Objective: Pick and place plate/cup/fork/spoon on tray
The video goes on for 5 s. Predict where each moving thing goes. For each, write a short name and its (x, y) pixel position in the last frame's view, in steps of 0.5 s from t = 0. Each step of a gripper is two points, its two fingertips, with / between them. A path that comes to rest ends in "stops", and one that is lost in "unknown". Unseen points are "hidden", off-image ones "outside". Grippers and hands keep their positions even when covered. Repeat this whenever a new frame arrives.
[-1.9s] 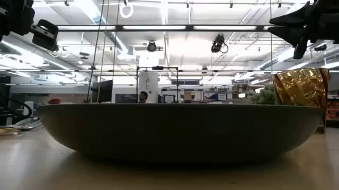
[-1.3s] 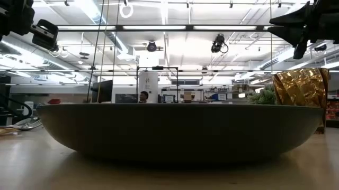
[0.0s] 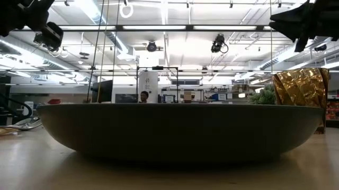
gold textured cup: (300, 101) (300, 101) (300, 101) (300, 101) (300, 101) (300, 101) (300, 101) (300, 101) (288, 85) (263, 83) (236, 96)
robot's right gripper: (270, 19)/(269, 25) (264, 27)/(263, 32) (267, 56)/(266, 60) (278, 58)/(274, 65) (282, 69)/(276, 73) (287, 78)/(281, 80) (288, 83)/(283, 85) (286, 84)/(285, 84) (287, 76)/(287, 76) (249, 63)/(249, 63) (231, 85)/(231, 85)

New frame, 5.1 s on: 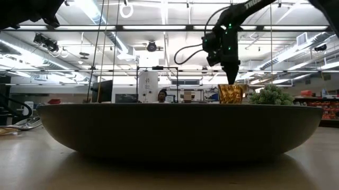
gold textured cup: (231, 99) (229, 104) (229, 105) (228, 105) (228, 105) (228, 105) (228, 105) (228, 105) (228, 105) (228, 105) hidden
dark green plate: (180, 132) (180, 132) (180, 132) (180, 132) (180, 132) (180, 132) (180, 132) (180, 132) (180, 132) (180, 132) (222, 122)
robot's left gripper: outside outside outside outside outside (73, 2)/outside (74, 2)/outside (74, 5)/outside (75, 10)/(72, 6) stops
robot's right gripper: (230, 87)/(230, 87) (230, 96)/(230, 96) (230, 96)/(231, 96) (229, 96)/(230, 96) (224, 81)/(225, 82) (189, 67)/(190, 70) (198, 79)/(200, 85) (219, 87)/(225, 93) (245, 109)/(253, 113) (247, 119)/(254, 124) (251, 121)/(251, 121)

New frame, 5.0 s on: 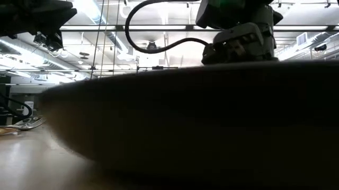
dark green plate: (222, 122) (207, 100) (195, 93) (190, 94) (196, 101) (201, 103) (201, 108) (197, 113) (203, 117) (211, 117) (218, 117)
robot's left gripper: (75, 11)/(72, 6) (76, 14)/(73, 10) (76, 16)/(73, 11) (76, 16)/(73, 13) (76, 16)/(73, 12) (76, 16)/(73, 12) (76, 16)/(73, 12) (76, 19)/(73, 16) (76, 19)/(73, 16) (76, 19)/(73, 16) (74, 44)/(71, 39)
robot's right gripper: (251, 121)/(251, 121) (228, 97)/(228, 97) (205, 76)/(205, 76) (200, 92)/(200, 92) (193, 89)/(193, 89) (195, 89)/(194, 89) (194, 88)/(193, 89) (187, 105)/(187, 105) (207, 124)/(207, 124) (224, 120)/(224, 120) (175, 79)/(177, 80)

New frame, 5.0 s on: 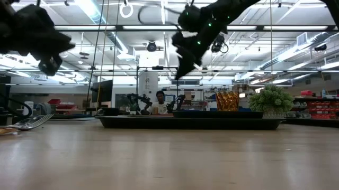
metal fork with pink handle: (10, 127) (10, 127) (10, 127) (10, 127) (10, 127) (10, 127) (10, 127) (10, 127) (8, 129) (8, 129) (18, 123)
robot's left gripper: (74, 44)/(71, 39) (76, 26)/(74, 19) (16, 88)/(19, 83) outside outside outside outside outside outside outside outside
robot's right gripper: (175, 79)/(177, 80) (161, 67)/(162, 68) (168, 63)/(168, 63) (180, 38)/(180, 39) (188, 41)/(187, 43) (186, 38)/(186, 40) (186, 37)/(186, 39) stops

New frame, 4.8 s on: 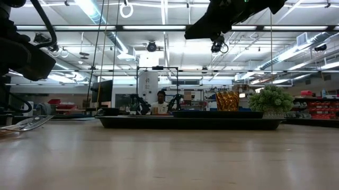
metal fork with pink handle: (7, 129) (35, 115) (64, 101) (95, 106) (125, 110) (143, 113) (142, 115) hidden hidden hidden hidden
robot's left gripper: outside outside (70, 102)/(70, 102) (130, 96)/(130, 96) (148, 110)/(148, 110) (143, 114)/(145, 113) (142, 114)/(145, 113) (143, 110)/(149, 106) (122, 76)/(129, 65) (44, 89)/(59, 81) (19, 87)/(33, 86)

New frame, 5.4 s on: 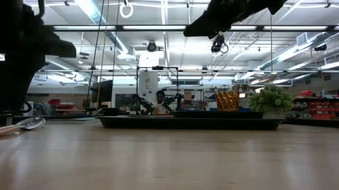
metal spoon with wooden handle: (11, 129) (12, 128) (15, 128) (21, 128) (28, 119) (34, 103) (75, 95) (115, 86) (130, 99) (132, 116) hidden
robot's left gripper: outside/(15, 110) outside/(4, 137) outside outside outside/(4, 125) (15, 107)/(23, 105) (72, 89)/(78, 86) (112, 89)/(116, 87) (127, 102)/(131, 101) (126, 122)/(130, 121) (126, 123)/(134, 122)
robot's right gripper: (186, 32)/(185, 34) (186, 31)/(185, 34) (185, 30)/(184, 33) (185, 30)/(184, 33) (185, 30)/(184, 33) (185, 30)/(184, 33) (185, 29)/(184, 32) (185, 30)/(184, 33) (185, 28)/(184, 31) (186, 25)/(185, 28) (186, 25)/(185, 28)

